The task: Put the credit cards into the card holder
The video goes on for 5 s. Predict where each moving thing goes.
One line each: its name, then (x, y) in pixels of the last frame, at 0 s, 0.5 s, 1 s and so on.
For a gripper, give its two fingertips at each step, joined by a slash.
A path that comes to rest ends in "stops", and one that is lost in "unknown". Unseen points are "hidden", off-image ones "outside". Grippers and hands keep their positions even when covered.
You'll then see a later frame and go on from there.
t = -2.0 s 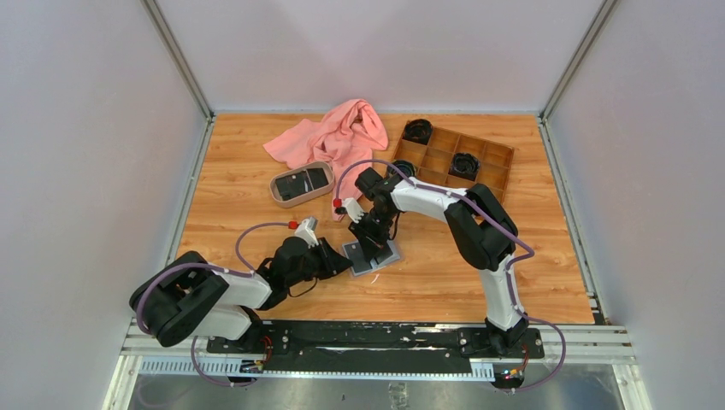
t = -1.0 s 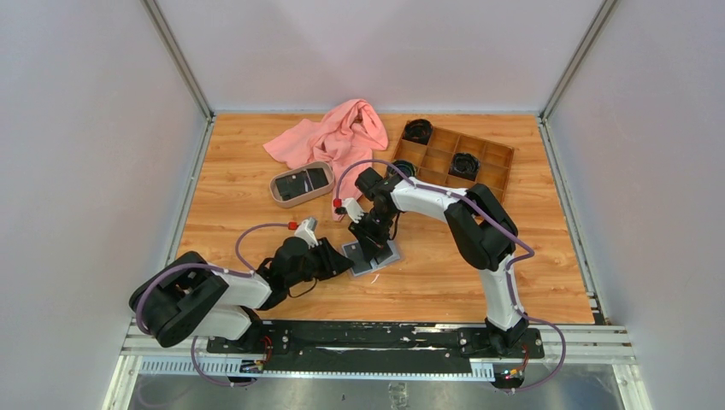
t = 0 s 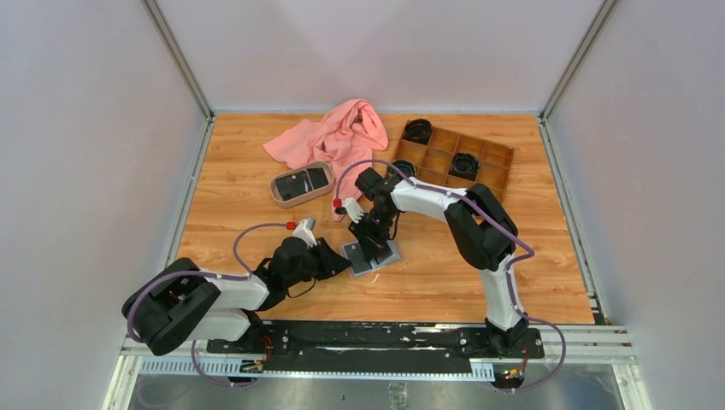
blue card holder: (372, 256) (372, 256) (372, 256) (372, 256) (372, 255) (380, 251) (385, 248) stops
robot's left gripper: (348, 262)/(351, 261) (349, 262)/(351, 261) (349, 261)/(352, 260) (352, 260)/(355, 259) (357, 256)/(361, 254) (378, 248)/(384, 247) (390, 242)/(398, 241) (397, 250)/(403, 250) (397, 248)/(403, 248) (390, 241)/(395, 241) (359, 214)/(365, 215)
robot's right gripper: (367, 261)/(368, 259) (367, 261)/(368, 259) (367, 261)/(368, 259) (366, 262)/(368, 259) (369, 248)/(371, 243) (397, 215)/(399, 210) (414, 208)/(415, 202) (418, 221)/(419, 212) (409, 236)/(409, 230) (403, 224)/(404, 223) (396, 243)/(397, 242)

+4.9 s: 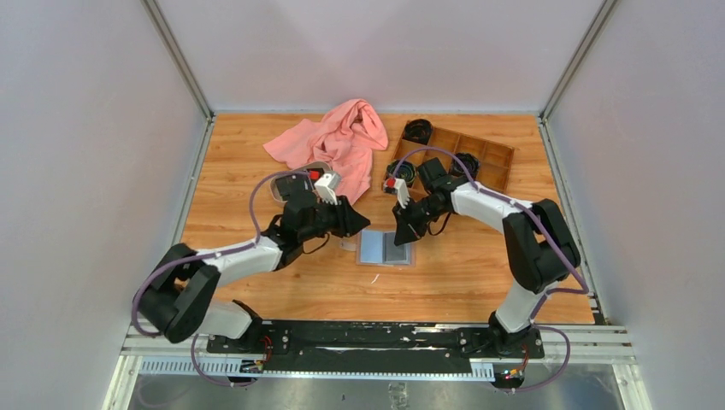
robot's left gripper: (364, 219)/(369, 220) (316, 176)/(339, 181) (276, 147)/(310, 155) (285, 146)/(317, 154) (291, 129)/(322, 139) (283, 145)/(311, 152) (291, 151)/(302, 153) (298, 172)/(309, 172) (300, 169)/(307, 168) (301, 173)/(308, 172) (301, 176)/(308, 174)
robot's right gripper: (395, 243)/(396, 242) (403, 240)/(404, 238) (407, 211)/(411, 187) (405, 234)/(406, 214) (405, 235)/(406, 216) stops

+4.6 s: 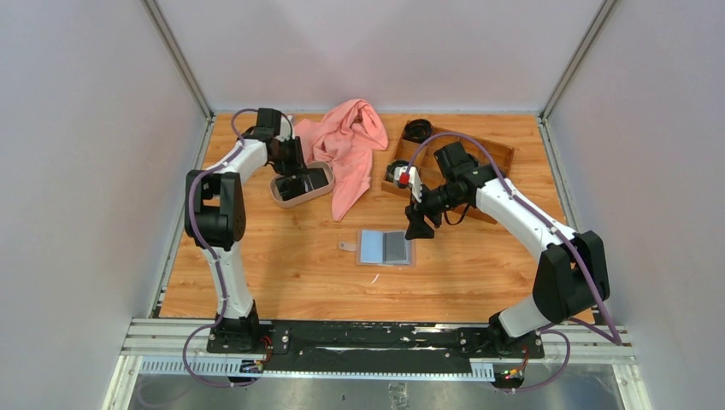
robot's left gripper: (301, 173)/(307, 172) (302, 176)/(308, 174) (306, 175)/(309, 173) (309, 173)/(312, 172) (310, 173)/(317, 170) (320, 174)/(325, 170) (329, 174)/(333, 171) stops

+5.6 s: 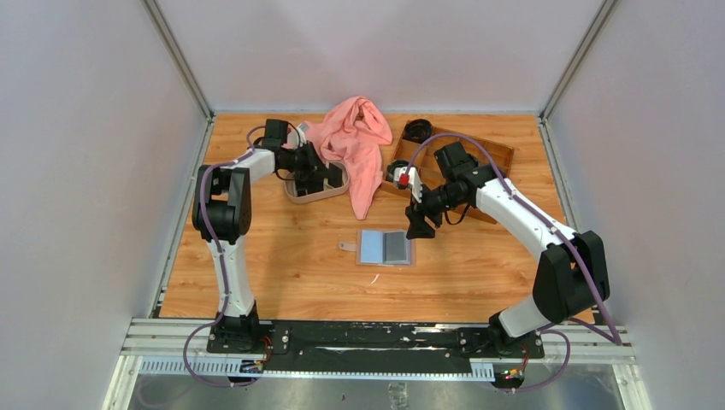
yellow credit card: (324, 181) (324, 179) (322, 177) (321, 177) (320, 176) (317, 173) (313, 173) (318, 187) (339, 214) (354, 231) (366, 234)
robot's left gripper: (331, 176)/(332, 175) (329, 177)/(330, 176) (327, 176)/(328, 175) (325, 175)/(326, 175) (324, 175)/(324, 175) (319, 174)/(319, 174) (302, 166)/(302, 166) (307, 189)/(307, 189) (331, 218)/(331, 218) (346, 231)/(346, 231) (363, 237)/(363, 237)

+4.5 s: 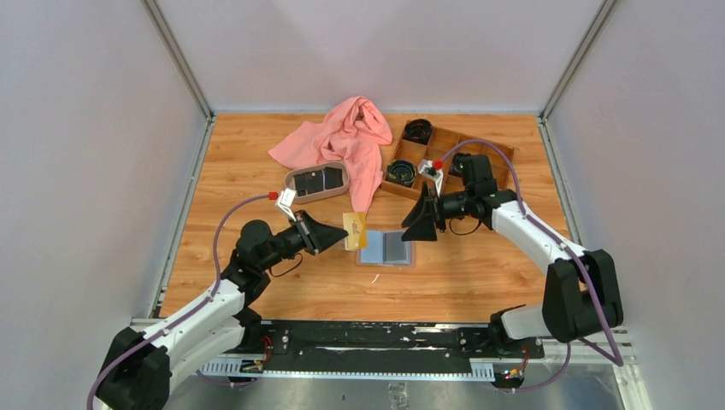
yellow credit card: (355, 231) (367, 235) (379, 238) (386, 240) (387, 240) (390, 239) (395, 240) (394, 246) (393, 247) (393, 250) (392, 254)
robot's left gripper: (347, 231)/(347, 231) (364, 238)/(364, 238) (375, 241)/(375, 241) (378, 240)/(378, 240) (372, 239)/(375, 240) (341, 233)/(356, 248) (364, 239)/(374, 251) (380, 234)/(385, 243) (382, 242)/(385, 249) (386, 244)/(388, 248) (385, 248)/(386, 249)
robot's right gripper: (402, 237)/(402, 225) (395, 231)/(395, 224) (392, 233)/(391, 228) (391, 231)/(391, 230) (391, 231)/(391, 231) (399, 225)/(399, 225) (399, 229)/(399, 229) (397, 238)/(397, 238) (396, 237)/(396, 237) (396, 238)/(396, 238) (393, 245)/(393, 245)

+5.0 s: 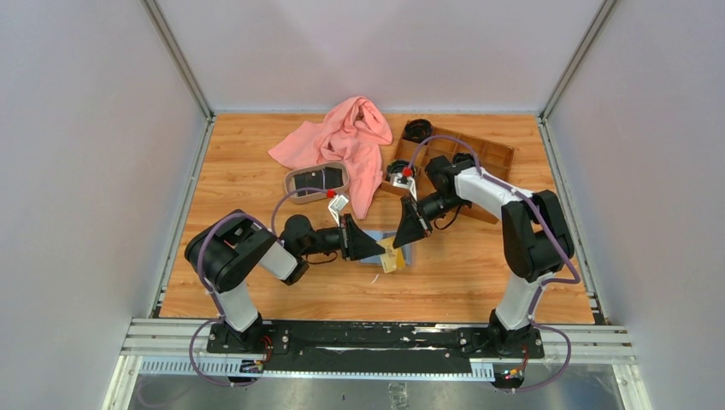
yellow credit card: (392, 255) (390, 263) (378, 263) (368, 258) (366, 259) (365, 259) (367, 255) (373, 237) stops
robot's left gripper: (385, 248)/(385, 250) (383, 256)/(383, 256) (370, 257)/(370, 257) (363, 249)/(363, 249) (359, 254)/(359, 254) (359, 253)/(359, 253) (363, 249)/(363, 249) (369, 229)/(369, 229) stops
robot's right gripper: (393, 245)/(393, 245) (391, 253)/(390, 252) (404, 250)/(401, 237) (414, 252)/(413, 238) (414, 252)/(415, 241) (413, 256)/(415, 248) (408, 251)/(413, 244) stops

